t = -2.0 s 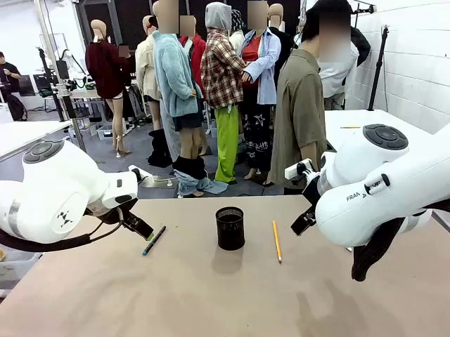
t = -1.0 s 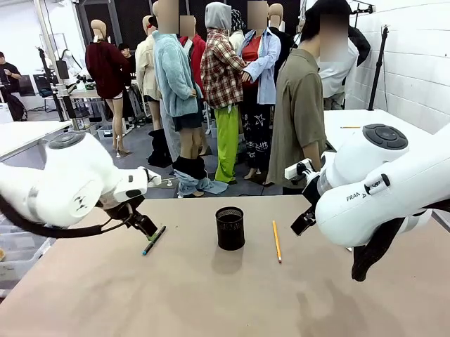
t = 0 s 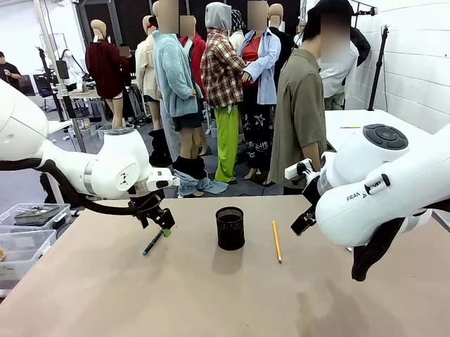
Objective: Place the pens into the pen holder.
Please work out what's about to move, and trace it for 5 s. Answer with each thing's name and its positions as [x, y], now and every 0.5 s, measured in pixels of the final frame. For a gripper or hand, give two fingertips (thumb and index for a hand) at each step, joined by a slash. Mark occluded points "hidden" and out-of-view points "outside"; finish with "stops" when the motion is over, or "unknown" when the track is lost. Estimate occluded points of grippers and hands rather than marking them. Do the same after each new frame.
black pen with blue end: [154, 241] [154, 241] [154, 241] [154, 241] [155, 240] [159, 237] [169, 220] [178, 219] [184, 217] [194, 214] [206, 204]
hand on the left: outside outside outside outside outside [365, 119]/[369, 121] [345, 115]/[348, 118] [351, 118]/[355, 121] [363, 128]/[368, 132] [357, 127]/[363, 130] [351, 113]/[355, 116]
robot's left gripper: [168, 237]/[147, 228] [166, 241]/[145, 233] [165, 243]/[145, 236] [162, 242]/[151, 238] [159, 241]/[156, 240] [164, 237]/[161, 236] [174, 219]/[172, 218] [183, 218]/[183, 217] [191, 221]/[191, 219] [198, 215]/[200, 212] [209, 209]/[211, 207]

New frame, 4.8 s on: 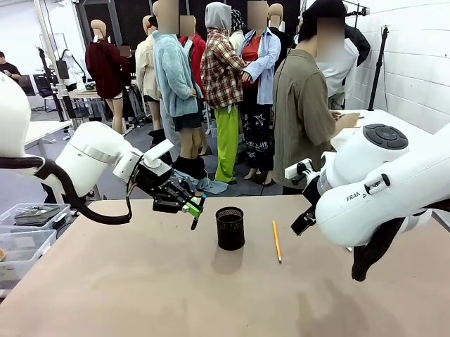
black pen with blue end: [198, 213] [217, 191] [234, 187] [235, 193] [234, 202] [233, 211] [232, 219] [233, 222] stops
yellow pencil: [351, 127] [351, 127] [351, 127] [351, 127] [352, 119] [353, 112] [345, 109] [338, 113] [334, 114] hidden hidden
dark pen with pink end: [353, 117] [341, 115] hidden hidden hidden hidden hidden hidden [333, 115] hidden hidden
hand on the left: [356, 114]/[360, 117] [345, 111]/[347, 115] [350, 112]/[354, 114] [354, 114]/[357, 118] [354, 112]/[357, 116] [354, 110]/[358, 113] [343, 110]/[347, 114] [342, 113]/[347, 119] [337, 116]/[343, 123] [328, 120]/[332, 125] [308, 125]/[313, 129]
hand on the right: [337, 112]/[340, 116] [332, 111]/[337, 115] [333, 110]/[337, 114] outside outside [335, 112]/[338, 115] [330, 112]/[335, 115] [330, 112]/[335, 115] [328, 113]/[333, 117] [322, 116]/[328, 121] [306, 121]/[310, 127]
robot's left gripper: [203, 215]/[205, 212] [222, 187]/[224, 185] [238, 186]/[239, 184] [239, 193]/[240, 191] [237, 206]/[238, 204] [236, 214]/[237, 212] [233, 216]/[238, 210] [219, 202]/[224, 192] [176, 197]/[174, 190] [154, 210]/[147, 207] [150, 215]/[143, 211]

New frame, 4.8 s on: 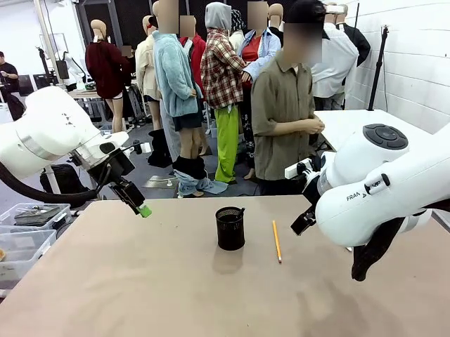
silver pen: [340, 236] [340, 236] [340, 236] [340, 236] [340, 236] [340, 236] [340, 236] [341, 236] [339, 234] [325, 226] [311, 218]
yellow pencil: hidden hidden [263, 138] [255, 149] [250, 156] [237, 162] [231, 167] [232, 169] [232, 169] [233, 166] [234, 162]
dark pen with pink end: hidden hidden [267, 139] [261, 151] [255, 159] [242, 165] [236, 169] [235, 171] [235, 171] [235, 169] [235, 166]
hand on the left: [320, 122]/[325, 126] [290, 128]/[294, 133] [265, 136]/[268, 142] [259, 148]/[263, 154] [254, 155]/[257, 162] [240, 161]/[244, 168] [233, 165]/[238, 172] [233, 167]/[238, 174] [233, 168]/[238, 175] [233, 163]/[237, 171] [233, 158]/[237, 168]
hand on the right: [316, 117]/[322, 123] [290, 126]/[292, 133] [269, 136]/[268, 145] [267, 151]/[265, 158] [264, 159]/[263, 166] [253, 165]/[251, 172] [246, 167]/[244, 175] [244, 168]/[243, 176] [244, 169]/[243, 178] [252, 175]/[253, 183] [261, 182]/[263, 188]
robot's right gripper: [319, 215]/[296, 231] [319, 215]/[296, 231] [345, 200]/[320, 214] [367, 210]/[339, 222] [361, 217]/[334, 226] [355, 225]/[329, 232] [352, 229]/[329, 235] [343, 231]/[333, 233] [339, 233]/[336, 234] [325, 223]/[322, 223] [306, 214]/[304, 215]

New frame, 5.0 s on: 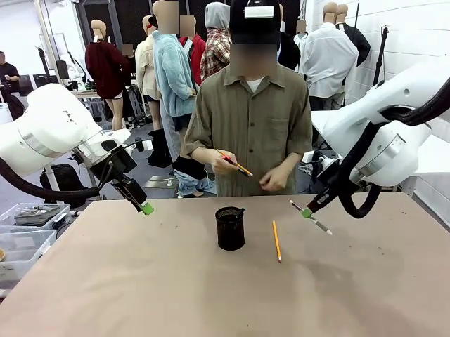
silver pen: [311, 218] [328, 213] [350, 208] [376, 203] [341, 184] [316, 175] [302, 173] [274, 178] [244, 176] [228, 177] [218, 185]
yellow pencil: [234, 162] [229, 182] [227, 202] [234, 217] [238, 217] stops
dark pen with pink end: [235, 166] [229, 186] [226, 206] [232, 224] stops
hand on the left: [233, 158]/[237, 168] [231, 178]/[230, 190] [230, 195]/[225, 209] [231, 192]/[225, 205] [217, 198]/[213, 207] outside outside outside outside outside outside
robot's right gripper: [306, 214]/[304, 215] [295, 212]/[295, 214] [354, 205]/[353, 207] [373, 199]/[373, 201] [334, 182]/[334, 184] [294, 170]/[293, 173] [299, 169]/[298, 171] [270, 176]/[271, 179] [240, 172]/[241, 174] [224, 168]/[225, 170] [215, 183]/[217, 185]

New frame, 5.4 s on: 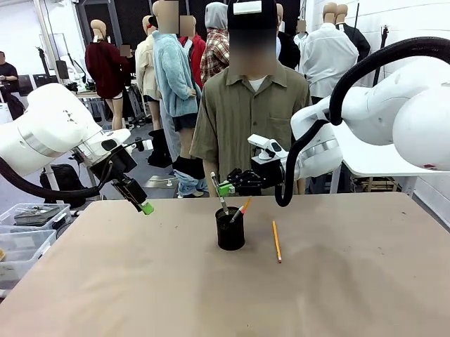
silver pen: [220, 194] [221, 193] [224, 207] [226, 222] [228, 230] stops
robot's right gripper: [218, 189]/[220, 191] [220, 188]/[221, 190] [218, 187]/[220, 189] [217, 188]/[221, 191] [221, 183]/[225, 186] [242, 162]/[246, 166] [275, 162]/[276, 166] [289, 162]/[287, 165] [285, 177]/[279, 177] [293, 196]/[285, 196] [289, 220]/[280, 222]

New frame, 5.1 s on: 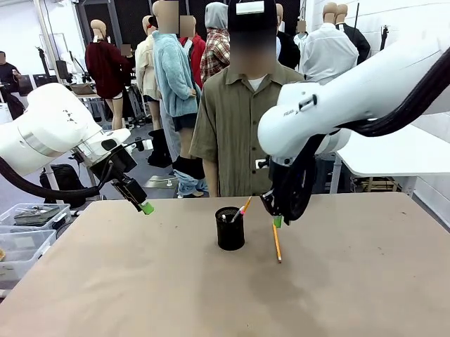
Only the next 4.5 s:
yellow pencil: [277, 242] [277, 242] [277, 242] [277, 242] [277, 242] [277, 242] [277, 242] [278, 242] [279, 239] [279, 221]
robot's right gripper: [286, 223]/[277, 225] [281, 229]/[273, 231] [281, 233]/[273, 235] [278, 237]/[269, 239] [280, 239]/[271, 241] [280, 240]/[271, 241] [281, 242]/[272, 243] [281, 242]/[274, 243] [280, 242]/[278, 242] [279, 221]/[277, 221]

